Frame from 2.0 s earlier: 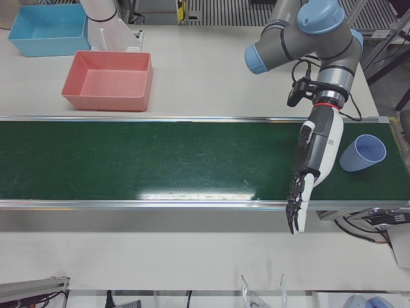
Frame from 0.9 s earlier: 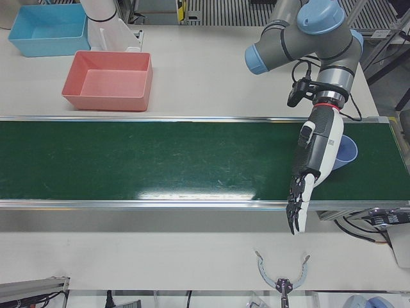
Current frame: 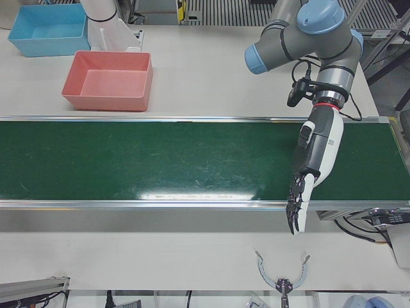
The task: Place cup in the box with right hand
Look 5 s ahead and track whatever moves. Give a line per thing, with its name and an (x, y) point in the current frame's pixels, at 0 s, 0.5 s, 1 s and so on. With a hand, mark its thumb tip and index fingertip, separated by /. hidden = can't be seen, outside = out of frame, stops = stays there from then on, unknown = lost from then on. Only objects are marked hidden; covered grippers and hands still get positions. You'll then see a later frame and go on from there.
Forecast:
blue plastic cup: hidden (297, 152) (287, 152) (275, 152) (262, 152) (248, 152) (234, 151) (219, 151) (205, 151) (192, 151) (179, 151)

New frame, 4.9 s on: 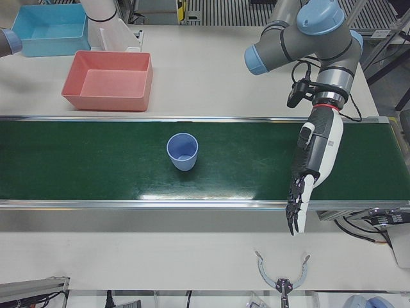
blue plastic cup: (183, 151) (169, 151) (155, 151) (140, 151) (130, 151) (120, 151) (110, 151) (93, 151) (76, 151) (70, 151) (57, 151)

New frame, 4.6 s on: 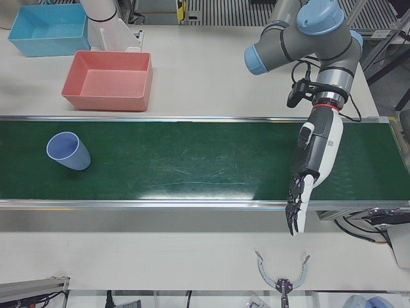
blue plastic cup: (69, 151) (53, 151) (37, 151) (22, 151) (14, 151) (5, 151) (0, 151) (0, 151) hidden hidden (0, 85)

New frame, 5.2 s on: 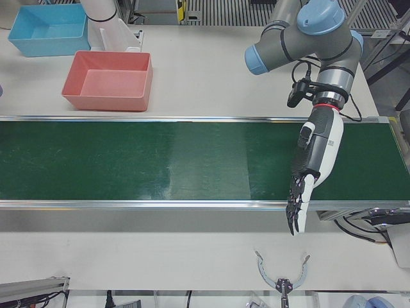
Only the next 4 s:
blue plastic cup: (0, 85) (38, 66) (76, 48) (80, 45) (92, 57) (113, 78) (122, 88) (126, 92) (129, 95)
left robot hand: outside outside (83, 31)/(102, 56) (86, 29)/(104, 60) (84, 24)/(104, 61) (77, 16)/(101, 58) outside outside outside

